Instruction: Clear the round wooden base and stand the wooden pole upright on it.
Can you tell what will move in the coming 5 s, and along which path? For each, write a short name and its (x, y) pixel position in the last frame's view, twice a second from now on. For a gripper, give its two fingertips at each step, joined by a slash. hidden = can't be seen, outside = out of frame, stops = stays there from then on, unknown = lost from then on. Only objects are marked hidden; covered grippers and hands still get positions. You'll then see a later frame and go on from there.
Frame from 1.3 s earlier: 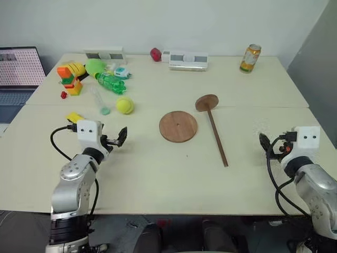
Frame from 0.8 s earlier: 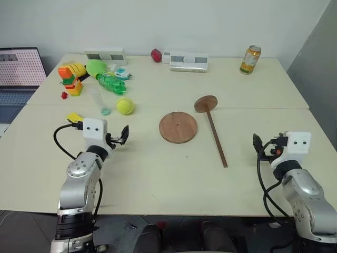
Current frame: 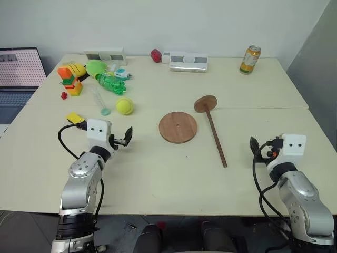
wooden pole with round disc top: (213, 125) (212, 125) (210, 123) (209, 123) (206, 122) (204, 122) (186, 59) (176, 40) (173, 60) (171, 73) (173, 75)
left gripper: (132, 127)/(108, 124) (150, 136)/(132, 124) (169, 157)/(160, 134) (176, 165)/(168, 138) (177, 164)/(168, 137) (177, 165)/(168, 138) (168, 155)/(155, 133) (158, 145)/(139, 130) (153, 140)/(131, 128) stops
right gripper: (251, 137)/(277, 136) (237, 126)/(260, 120) (217, 128)/(234, 119) (206, 137)/(217, 127) (204, 137)/(214, 127) (206, 136)/(211, 127) (183, 86)/(187, 81) (169, 71)/(176, 69) (165, 84)/(174, 84) (165, 94)/(174, 93) (167, 95)/(175, 94)

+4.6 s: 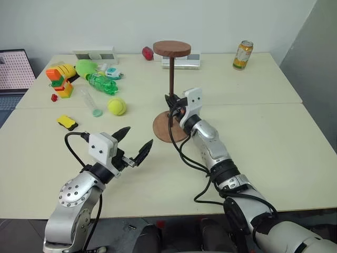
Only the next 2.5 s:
wooden pole with round disc top: (172, 74) (174, 75) (171, 77) (165, 83) (162, 86) (165, 86)
left gripper: (153, 140)/(131, 127) (153, 141)/(131, 128) (152, 140)/(130, 127) (152, 139)/(130, 126) (153, 137)/(130, 126) (145, 138)/(126, 124)
right gripper: (165, 95)/(174, 94) (167, 95)/(175, 94) (166, 97)/(174, 96) (162, 103)/(170, 101) (161, 124)/(171, 120) (173, 141)/(185, 127)

